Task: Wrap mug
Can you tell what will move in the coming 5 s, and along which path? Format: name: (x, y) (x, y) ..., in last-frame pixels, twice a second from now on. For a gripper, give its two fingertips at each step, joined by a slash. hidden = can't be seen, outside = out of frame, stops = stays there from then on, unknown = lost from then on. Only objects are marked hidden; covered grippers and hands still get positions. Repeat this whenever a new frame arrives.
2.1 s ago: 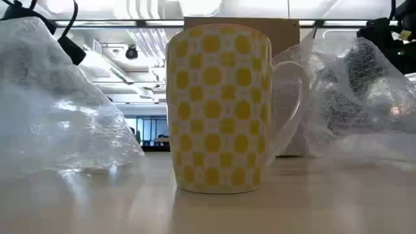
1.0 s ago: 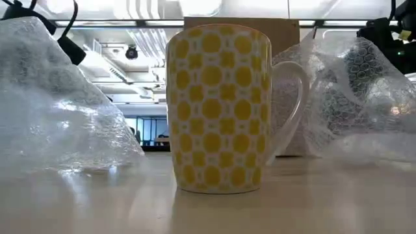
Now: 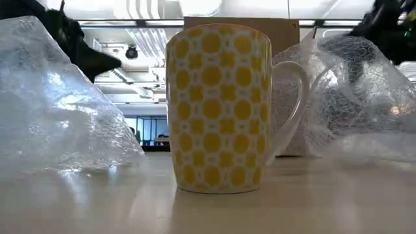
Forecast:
clear bubble wrap sheet: (354, 104) (354, 104) (349, 108) (318, 117) (260, 125) (260, 125) (257, 124) (253, 124) stops
clear bubble wrap sheet: (55, 109) (55, 109) (55, 109) (52, 110) (42, 112) (40, 116) (36, 124) (34, 128) stops
left gripper: (121, 64)/(93, 83) (130, 50)/(97, 72) (141, 61)/(108, 78) (141, 87)/(115, 97) (135, 125)/(118, 126) (140, 155)/(127, 153) (137, 139)/(115, 144) (145, 112)/(111, 126) (147, 108)/(116, 123) stops
right gripper: (318, 47)/(351, 81) (320, 30)/(341, 62) (312, 88)/(337, 102) (276, 125)/(296, 133) (211, 130)/(224, 133) (300, 127)/(312, 130) (352, 140)/(367, 144) (341, 92)/(365, 100) (352, 49)/(388, 69) (362, 60)/(414, 92) (327, 68)/(374, 88)

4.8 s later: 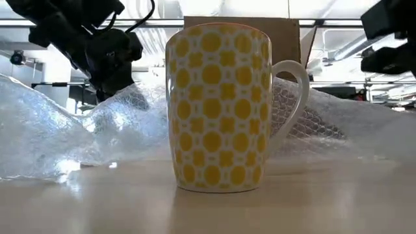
clear bubble wrap sheet: (252, 124) (252, 124) (252, 124) (252, 125) (252, 126) (252, 126) (252, 126) (252, 126) (252, 126) (239, 121) (229, 118)
left gripper: (148, 109)/(118, 124) (151, 107)/(119, 122) (153, 103)/(120, 119) (154, 102)/(121, 118) (155, 102)/(121, 118) (155, 102)/(121, 118) (155, 102)/(121, 118) (155, 101)/(121, 117) (157, 98)/(121, 113) (160, 93)/(120, 107) (168, 83)/(123, 95)
right gripper: (361, 66)/(415, 91) (276, 72)/(313, 83) (260, 111)/(292, 120) (247, 100)/(271, 104) (244, 118)/(266, 122) (270, 59)/(286, 77) (335, 86)/(352, 101) (392, 131)/(411, 137) (385, 138)/(402, 142) (322, 88)/(334, 91) (267, 85)/(277, 89)

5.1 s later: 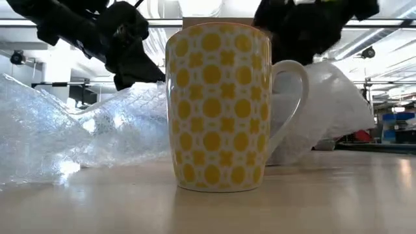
clear bubble wrap sheet: (228, 117) (222, 118) (224, 117) (226, 116) (227, 117) (224, 118) (220, 118) (218, 117) stops
left gripper: (170, 81)/(124, 93) (211, 84)/(179, 91) (222, 90)/(200, 99) (224, 91)/(207, 101) (224, 91)/(208, 101) (220, 81)/(198, 89) (221, 82)/(199, 89) (224, 89)/(207, 97) (222, 80)/(199, 87) (215, 78)/(189, 84) (216, 89)/(196, 96)
right gripper: (257, 88)/(266, 92) (250, 98)/(260, 101) (250, 92)/(268, 97) (245, 73)/(265, 79) (270, 57)/(288, 73) (265, 81)/(280, 92) (252, 88)/(268, 93) (251, 74)/(269, 81) (252, 89)/(267, 93) (254, 98)/(265, 101) (253, 98)/(265, 101)

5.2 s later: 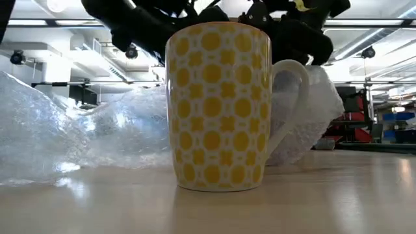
clear bubble wrap sheet: (216, 118) (216, 118) (216, 118) (217, 118) (217, 118) (215, 117) (210, 117) (209, 117) (209, 116) (204, 119) (202, 122)
left gripper: (221, 94)/(205, 102) (221, 94)/(208, 102) (221, 94)/(208, 102) (220, 92)/(207, 100) (220, 92)/(207, 100) (220, 92)/(207, 100) (220, 84)/(200, 92) (225, 88)/(205, 95) (228, 94)/(213, 101) (228, 94)/(214, 101) (225, 85)/(203, 93)
right gripper: (252, 98)/(265, 101) (245, 68)/(263, 74) (250, 107)/(263, 110) (248, 92)/(263, 97) (278, 59)/(302, 81) (276, 73)/(295, 89) (256, 96)/(268, 101) (254, 99)/(267, 104) (252, 70)/(270, 79) (253, 91)/(268, 97) (252, 110)/(264, 114)

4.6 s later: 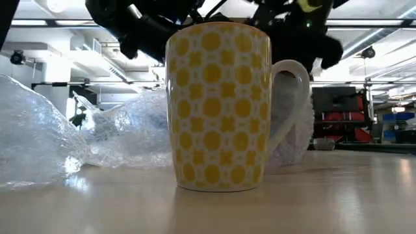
clear bubble wrap sheet: (203, 120) (202, 122) (200, 124) (199, 126) (198, 127) (197, 128) (196, 128) (198, 127) (207, 120) (226, 112) (233, 117)
left gripper: (228, 94)/(214, 101) (224, 83)/(200, 91) (227, 87)/(206, 94) (229, 91)/(213, 98) (229, 94)/(216, 101) (165, 101)/(147, 98) (112, 112)/(91, 105) (117, 130)/(98, 135) (154, 101)/(144, 103) (185, 64)/(175, 68) (215, 83)/(206, 87)
right gripper: (254, 104)/(266, 108) (252, 112)/(263, 116) (254, 109)/(266, 113) (255, 106)/(268, 110) (257, 105)/(270, 109) (256, 106)/(268, 110) (255, 107)/(266, 110) (254, 107)/(265, 110) (253, 108)/(265, 111) (252, 103)/(264, 106) (249, 73)/(266, 80)

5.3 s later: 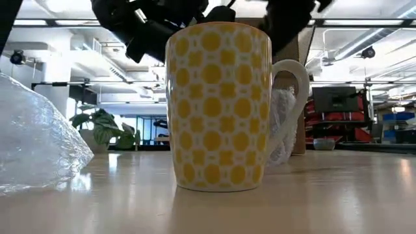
clear bubble wrap sheet: (237, 120) (237, 122) (237, 122) (237, 122) (244, 112) (250, 114) (254, 118) (257, 121) (256, 123) (244, 120) (239, 120)
left gripper: (233, 94)/(224, 99) (231, 93)/(221, 98) (208, 72)/(185, 78) (185, 91)/(158, 98) (237, 88)/(221, 94) (235, 93)/(224, 99) (218, 98)/(201, 104) (200, 104)/(178, 109) (202, 106)/(178, 113) (214, 104)/(196, 112) (214, 109)/(198, 117)
right gripper: (247, 55)/(266, 64) (252, 109)/(264, 112) (252, 110)/(264, 113) (252, 110)/(264, 113) (257, 81)/(273, 84) (247, 62)/(266, 68) (249, 79)/(265, 85) (251, 97)/(265, 101) (247, 108)/(258, 111) (233, 108)/(244, 112) (231, 107)/(242, 111)

